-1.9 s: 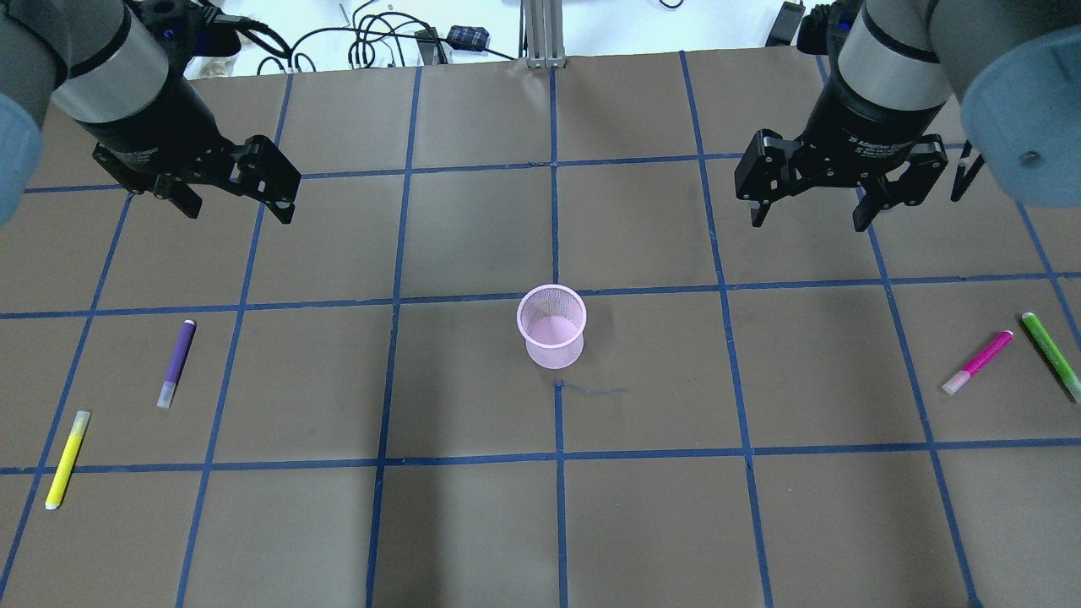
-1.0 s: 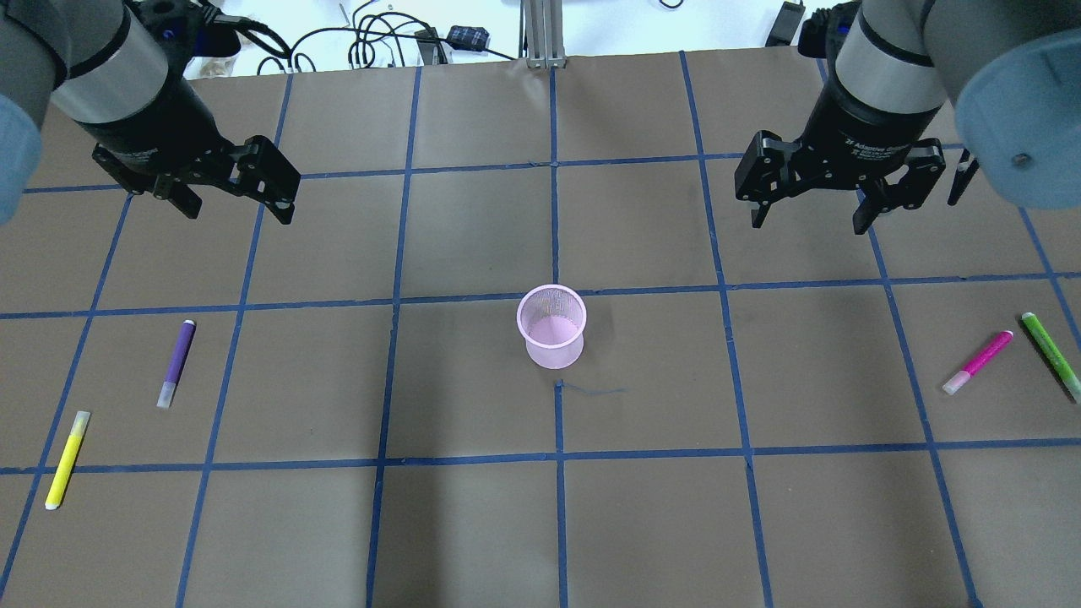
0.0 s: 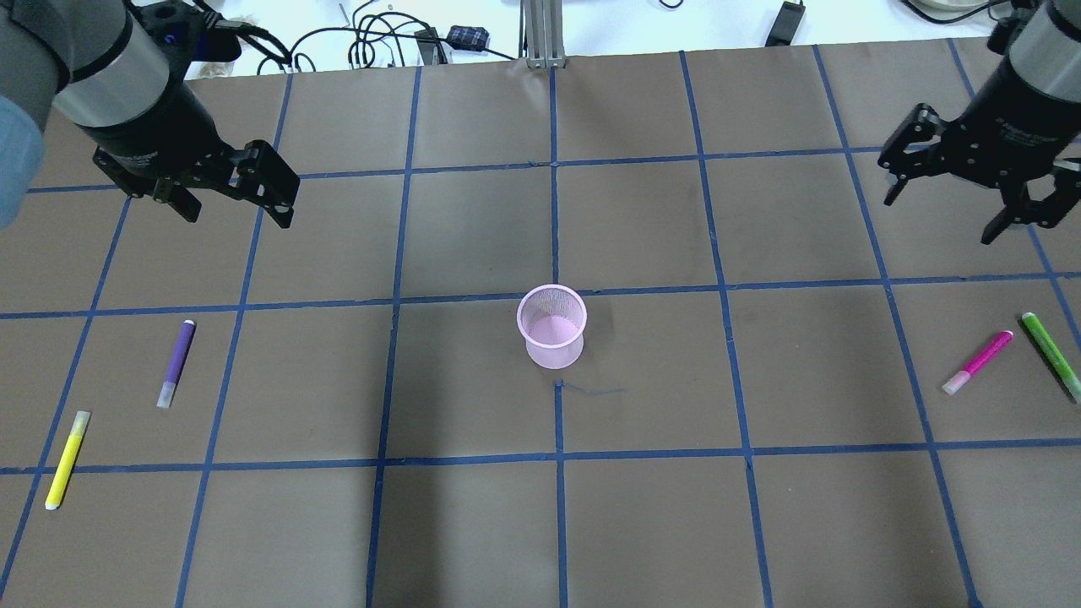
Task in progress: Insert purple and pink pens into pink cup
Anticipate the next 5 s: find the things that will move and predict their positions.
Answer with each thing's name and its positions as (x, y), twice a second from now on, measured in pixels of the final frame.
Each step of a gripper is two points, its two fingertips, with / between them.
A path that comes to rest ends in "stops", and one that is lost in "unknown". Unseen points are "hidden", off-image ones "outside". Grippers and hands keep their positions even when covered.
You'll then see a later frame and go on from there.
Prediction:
pink pen: (978, 361) (978, 361) (978, 361) (978, 361) (978, 361) (978, 361) (992, 374) (990, 361) (994, 297) (843, 251) (693, 217)
robot's left gripper: (202, 215)/(286, 221) (200, 218)/(284, 223) (188, 221)/(268, 232) (142, 259)/(208, 275) (133, 304)/(195, 309) (136, 315)/(198, 318) (136, 334)/(196, 335) (139, 345)/(193, 353) (148, 354)/(198, 362) (155, 353)/(198, 360) (172, 356)/(189, 359)
robot's right gripper: (891, 201)/(980, 236) (972, 232)/(1049, 273) (998, 270)/(1067, 310) (986, 285)/(1051, 323) (969, 309)/(1026, 344) (971, 329)/(1027, 361) (997, 349)/(1018, 361) (1000, 341)/(1011, 348) (1010, 270)/(1021, 277) (885, 192)/(896, 199) (710, 182)/(721, 190)

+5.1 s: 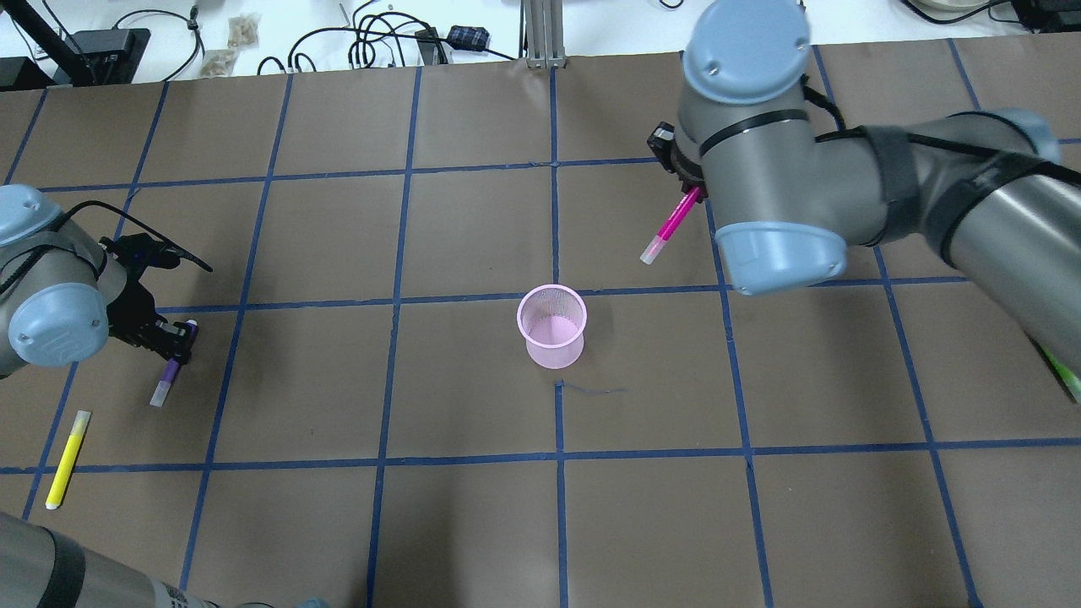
purple pen: (174, 363) (167, 355) (161, 340) (167, 323) (201, 289) (234, 260) (306, 236) (408, 228) (492, 230) (536, 239) (548, 250)
pink pen: (672, 223) hidden (571, 279) (566, 284) (564, 284) hidden (552, 316) stops
robot's left gripper: (173, 356)/(188, 359) (169, 347)/(179, 349) (165, 334)/(175, 335) (171, 316)/(181, 318) (204, 283)/(214, 285) (236, 255)/(245, 257) (313, 226)/(323, 227) (411, 217)/(421, 220) (508, 223)/(518, 228) (541, 231)/(551, 237) (551, 239)/(561, 245)
robot's right gripper: (691, 187)/(702, 195) (598, 235)/(609, 243) (579, 257)/(589, 265) (571, 259)/(581, 266) (567, 256)/(578, 264) (530, 250)/(584, 281) (579, 205)/(649, 227) (689, 189)/(770, 204) (743, 198)/(831, 209) (738, 220)/(826, 221) (751, 215)/(840, 214)

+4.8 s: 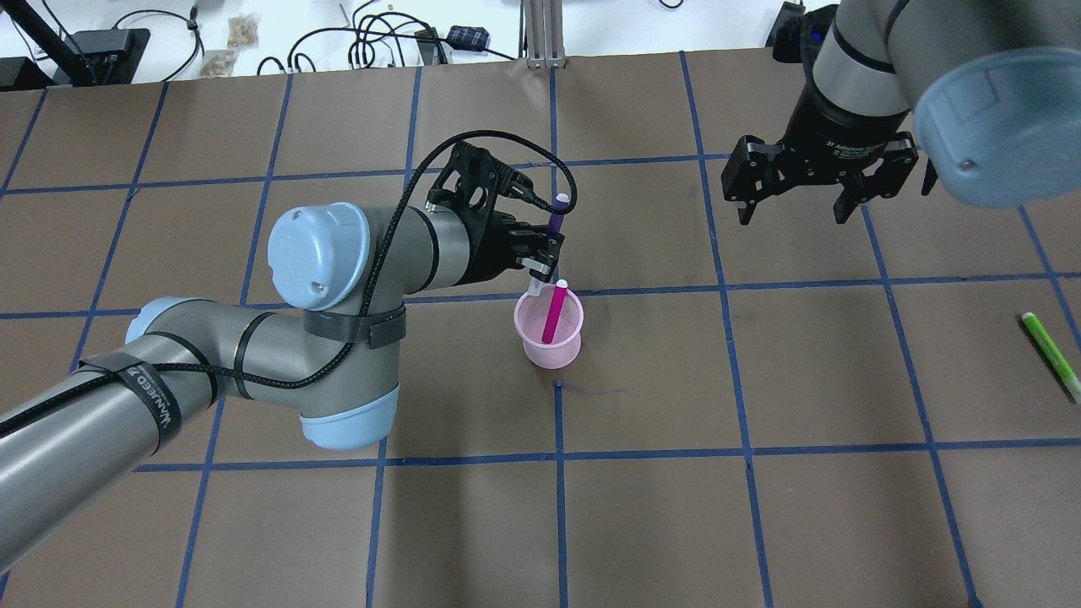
purple pen: (547, 245) (550, 259) (552, 269) (553, 278) (553, 294) (552, 309) stops
robot's left gripper: (550, 235)/(560, 241) (552, 247)/(562, 253) (555, 258)/(564, 264) (557, 272)/(566, 277) (551, 274)/(571, 286) (525, 251)/(579, 277) (492, 199)/(554, 217) (368, 179)/(440, 186) (277, 174)/(359, 173) (233, 196)/(321, 199) (229, 188)/(318, 191)

